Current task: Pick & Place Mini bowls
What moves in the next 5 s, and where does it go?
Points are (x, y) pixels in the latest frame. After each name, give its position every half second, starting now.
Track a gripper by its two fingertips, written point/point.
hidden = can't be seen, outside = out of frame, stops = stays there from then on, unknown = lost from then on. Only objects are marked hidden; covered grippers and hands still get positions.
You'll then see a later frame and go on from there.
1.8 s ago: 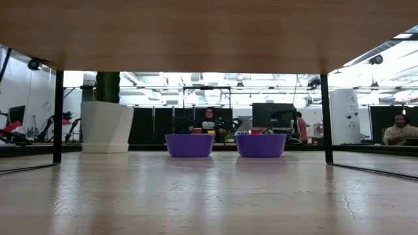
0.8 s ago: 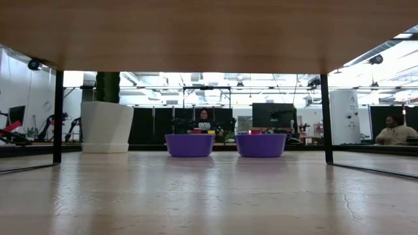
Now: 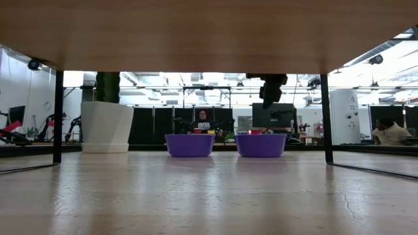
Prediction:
purple mini bowl: (261, 145) (261, 145) (261, 145) (262, 145) (268, 125) hidden hidden hidden hidden hidden hidden
right gripper: (265, 109)/(277, 102) (269, 127)/(279, 120) (272, 141)/(280, 136) (275, 142)/(278, 141) (274, 121)/(278, 119) outside outside outside outside outside outside

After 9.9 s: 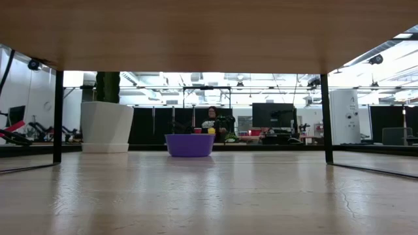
purple mini bowl: (190, 145) (190, 145) (190, 145) (190, 145) (190, 145) (190, 145) (188, 145) (185, 145) (187, 135) (189, 123) (191, 116)
left gripper: outside outside outside (173, 99)/(177, 95) (167, 133)/(172, 130) (165, 142)/(174, 139) (165, 142)/(171, 140) (164, 142)/(168, 141) (168, 131)/(171, 131) (172, 119)/(176, 118) (175, 111)/(178, 110)

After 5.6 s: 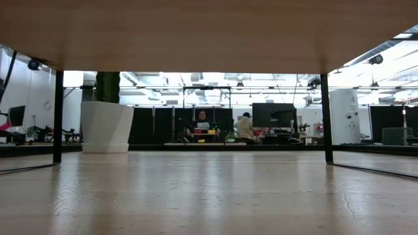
right gripper: outside outside outside outside outside outside outside outside (330, 74)/(332, 78) (321, 79)/(323, 82) (313, 82)/(317, 84)

